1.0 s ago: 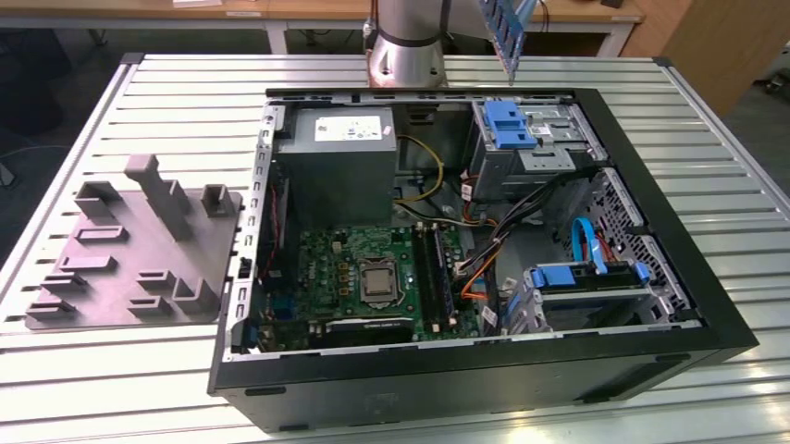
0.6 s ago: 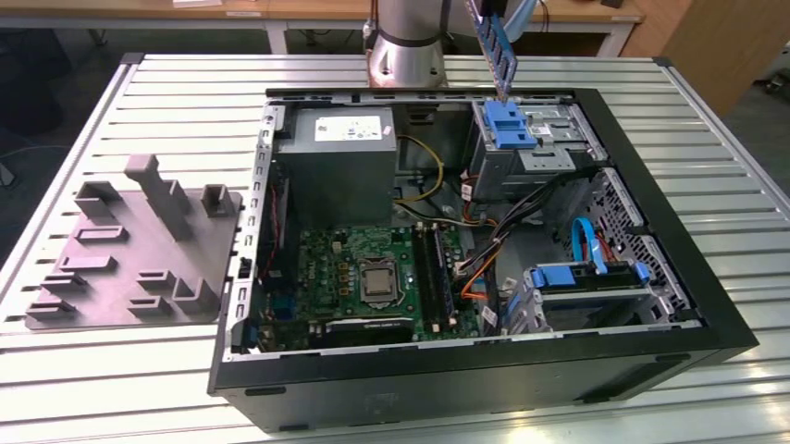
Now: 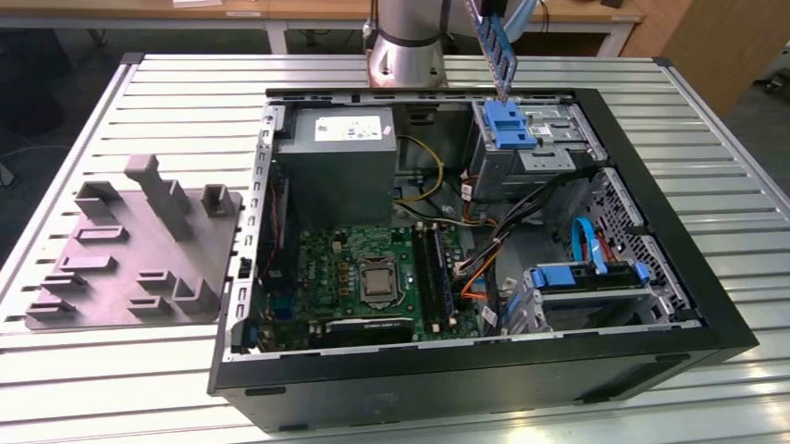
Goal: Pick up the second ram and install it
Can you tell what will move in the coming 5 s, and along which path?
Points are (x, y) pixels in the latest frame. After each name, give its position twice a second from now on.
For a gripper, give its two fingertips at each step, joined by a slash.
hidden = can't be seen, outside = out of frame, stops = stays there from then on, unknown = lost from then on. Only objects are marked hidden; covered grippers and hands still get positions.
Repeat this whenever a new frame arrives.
blue RAM stick: (491, 41) (490, 44) (488, 50) (487, 56) (485, 60) (483, 67) (480, 74) (477, 82) (475, 89) (472, 96) (469, 103)
gripper: (484, 24)/(482, 24) (484, 25)/(481, 25) (482, 33)/(480, 33) (481, 39)/(479, 39) (480, 45)/(478, 45) (478, 51)/(476, 52) (477, 61)/(475, 61) (475, 72)/(473, 72) (473, 81)/(471, 81) (471, 88)/(469, 89) (469, 96)/(468, 96)

